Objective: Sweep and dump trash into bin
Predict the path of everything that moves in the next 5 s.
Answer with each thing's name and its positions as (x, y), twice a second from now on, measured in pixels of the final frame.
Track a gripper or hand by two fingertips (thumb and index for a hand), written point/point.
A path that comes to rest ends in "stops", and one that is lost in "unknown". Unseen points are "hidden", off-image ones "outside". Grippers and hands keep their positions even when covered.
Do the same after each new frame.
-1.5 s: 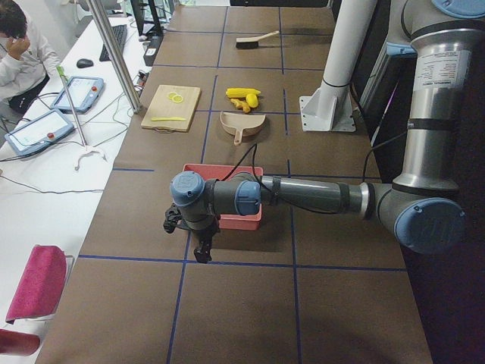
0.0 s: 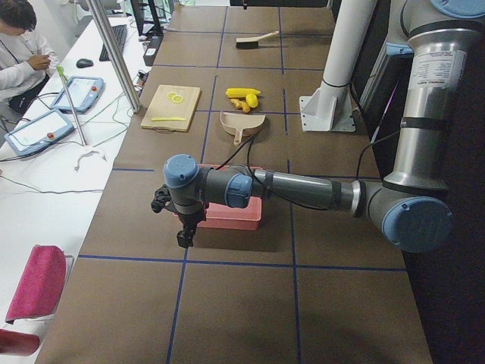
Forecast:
person's hand: (44, 57)/(50, 61) (46, 62)/(51, 65) (47, 67)/(52, 70) (49, 72)/(53, 75) (45, 69)/(49, 74) (42, 67)/(45, 74) outside outside outside outside outside
robot's left gripper: (191, 245)/(203, 221) (189, 243)/(202, 220) (189, 243)/(202, 220) (189, 242)/(202, 219) (189, 241)/(202, 218) (182, 233)/(197, 211) (174, 196)/(195, 181) (184, 143)/(204, 133) (211, 123)/(231, 117) (228, 123)/(247, 120) (232, 126)/(251, 126)
robot's right gripper: (246, 11)/(244, 7) (248, 25)/(247, 20) (259, 40)/(258, 34) (264, 45)/(263, 39) (265, 45)/(264, 43) (263, 44)/(263, 42) (260, 45)/(259, 43) stops

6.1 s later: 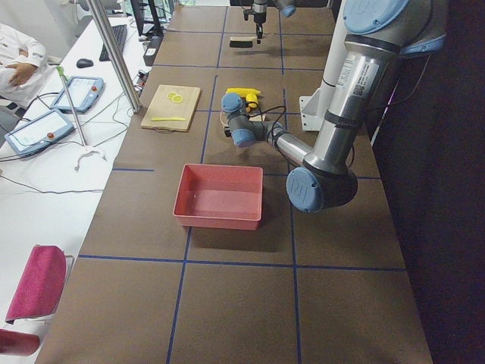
hand brush with black bristles: (247, 41) (247, 41) (247, 41) (247, 41) (247, 41) (247, 41) (247, 42) (246, 44) (248, 56) (250, 68) (252, 78)
robot's left gripper: (236, 138)/(252, 137) (240, 136)/(247, 136) (236, 134)/(243, 133) (231, 132)/(237, 131) (239, 131)/(245, 131) stops
robot's right gripper: (259, 45)/(259, 43) (259, 45)/(259, 43) (259, 45)/(259, 43) (259, 45)/(259, 43) (259, 45)/(259, 43) (259, 45)/(259, 43) (259, 45)/(258, 43) (258, 49)/(258, 48) (259, 59)/(259, 57) (264, 73)/(264, 72) (266, 88)/(266, 86)

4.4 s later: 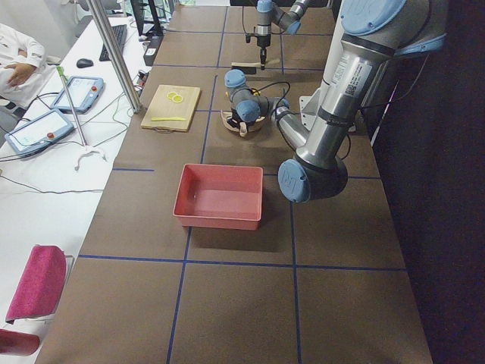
hand brush with black bristles: (250, 67) (251, 77) (253, 86) (254, 95) (255, 101) (255, 104) (255, 105) (254, 106) (254, 106) (254, 103) (255, 100)
yellow corn cob: (242, 93) (242, 96) (241, 99) (240, 103) (239, 107) stops
robot's right gripper: (263, 72)/(263, 70) (266, 86)/(266, 85) (267, 94)/(267, 93) (266, 102)/(266, 100) (268, 106)/(267, 104) (268, 110)/(268, 108) (267, 113)/(266, 111) (266, 113)/(265, 111) (266, 112)/(266, 111) (267, 108)/(266, 106) (267, 105)/(267, 103)

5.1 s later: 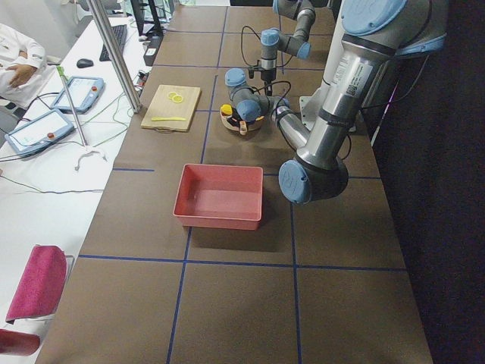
hand brush with black bristles: (255, 99) (255, 98) (258, 92) (257, 89) (255, 87) (252, 85) (250, 83) (247, 81) stops
beige dustpan: (242, 121) (242, 121) (242, 121) (241, 120) (239, 116) (231, 112) (219, 117) (207, 123) (195, 139) (183, 157) (182, 173)
yellow corn cob: (238, 110) (238, 109) (237, 109) (236, 107) (233, 104) (225, 102) (213, 108) (200, 115) (187, 129) (173, 145) (175, 156)
yellow toy potato: (255, 116) (255, 115) hidden hidden hidden (243, 109) (230, 116) (217, 124) (208, 141) (200, 162) hidden
robot's left gripper: (241, 130)/(247, 129) (241, 129)/(247, 129) (241, 130)/(247, 129) (240, 130)/(246, 129) (239, 128)/(245, 127) (231, 123)/(238, 122) (216, 124)/(223, 122) (204, 143)/(212, 141) (191, 168)/(199, 165) (185, 187)/(194, 185) (180, 198)/(189, 197)
robot's right gripper: (267, 105)/(267, 103) (267, 103)/(266, 101) (269, 97)/(268, 95) (268, 95)/(267, 92) (266, 91)/(265, 88) (265, 89)/(264, 86) (261, 85)/(261, 83) stops

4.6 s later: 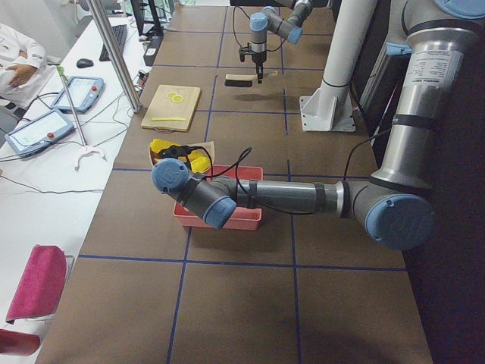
beige dustpan: (181, 160) (183, 176) (182, 185) (183, 192) (184, 197) (184, 199) stops
yellow corn cob: (171, 148) (176, 157) (177, 166) hidden hidden hidden hidden hidden (214, 181) stops
yellow toy potato: (199, 165) hidden hidden hidden (197, 205) (200, 203) (202, 201) (204, 199) (202, 201) stops
robot's left gripper: (184, 189)/(193, 187) (179, 199)/(188, 198) (178, 207)/(187, 207) (173, 219)/(182, 221) (171, 217)/(180, 219) (177, 223)/(186, 224) (177, 222)/(186, 223) (173, 220)/(182, 220) (168, 216)/(178, 218) (165, 215)/(174, 218) (163, 211)/(172, 214)

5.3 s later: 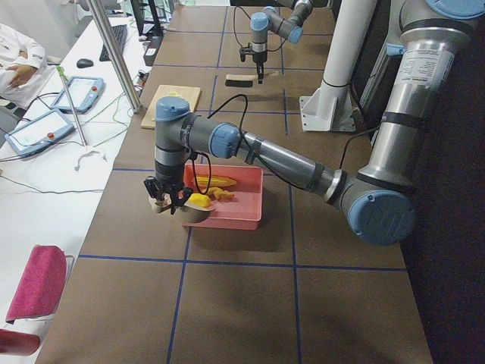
hand brush with black bristles: (246, 80) (246, 80) (246, 80) (246, 80) (246, 80) (246, 79) (246, 79) (246, 79) (246, 78) (244, 75) (239, 67)
beige dustpan: (184, 202) (183, 186) (183, 170) (195, 146) (211, 122) (223, 122) (234, 122) (246, 122) stops
robot's left gripper: (163, 211)/(172, 214) (164, 210)/(173, 213) (175, 191)/(185, 191) (183, 160)/(192, 160) (212, 133)/(219, 132) (236, 130)/(242, 129) (244, 134)/(250, 133) (242, 132)/(249, 131) (229, 125)/(247, 124) (212, 121)/(233, 120) (183, 160)/(205, 151)
robot's right gripper: (260, 84)/(260, 81) (260, 84)/(260, 82) (260, 84)/(260, 82) (260, 84)/(260, 82) (260, 84)/(260, 81) (260, 84)/(260, 81) (260, 83)/(260, 81) (260, 83)/(260, 81) (260, 83)/(260, 81) (259, 82)/(259, 79) (254, 74)/(254, 72)

